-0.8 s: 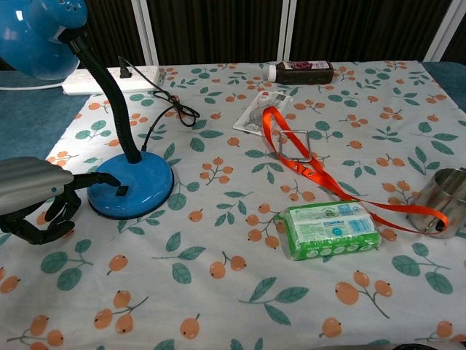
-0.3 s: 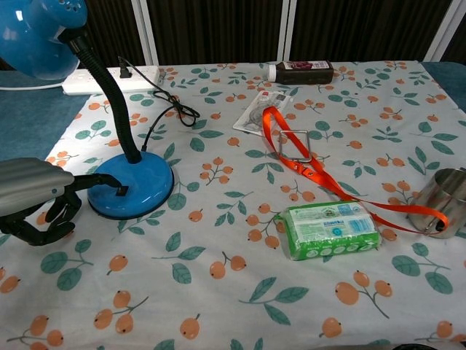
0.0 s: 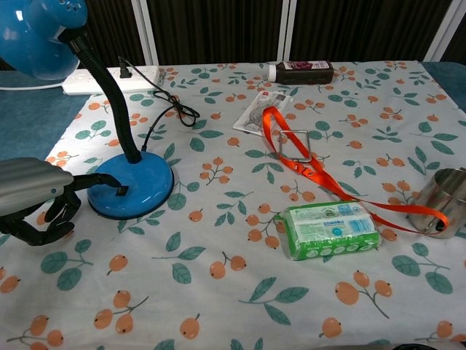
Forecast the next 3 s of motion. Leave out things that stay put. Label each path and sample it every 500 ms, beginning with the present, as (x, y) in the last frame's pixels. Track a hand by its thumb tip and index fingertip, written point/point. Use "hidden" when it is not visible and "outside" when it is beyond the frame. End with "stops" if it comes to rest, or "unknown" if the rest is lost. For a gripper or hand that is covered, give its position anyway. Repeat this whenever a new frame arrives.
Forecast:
five-fingered robot hand: (74, 226)/(121, 185) (73, 227)/(122, 188) (74, 229)/(124, 191) (75, 224)/(123, 185) (68, 201)/(113, 149) (0, 131)/(23, 79) outside

